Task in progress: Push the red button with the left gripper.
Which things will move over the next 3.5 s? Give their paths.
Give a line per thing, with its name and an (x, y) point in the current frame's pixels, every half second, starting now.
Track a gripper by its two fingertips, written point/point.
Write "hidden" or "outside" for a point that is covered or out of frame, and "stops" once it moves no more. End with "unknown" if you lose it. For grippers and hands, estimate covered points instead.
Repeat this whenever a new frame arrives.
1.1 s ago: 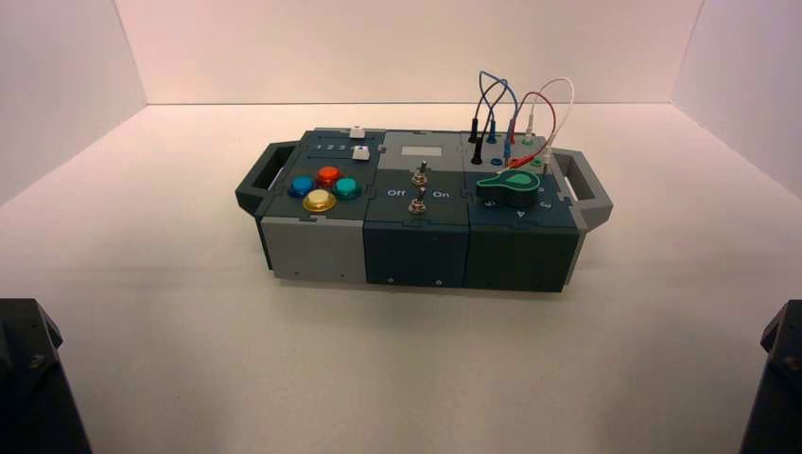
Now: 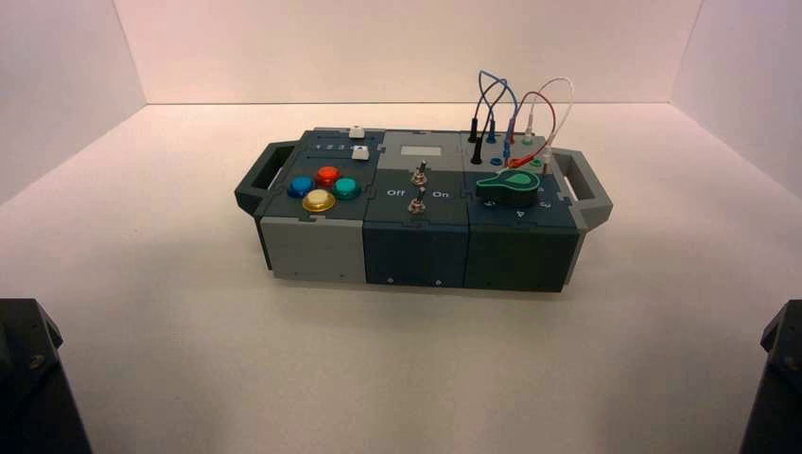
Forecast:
robot's left gripper: outside outside (251, 46)/(252, 46) (304, 91)/(304, 92) (331, 139)/(331, 139) (334, 150)/(334, 150) (332, 169)/(332, 169) (330, 150)/(330, 150)
robot's right gripper: outside (495, 27)/(495, 27) (469, 59)/(470, 59) stops

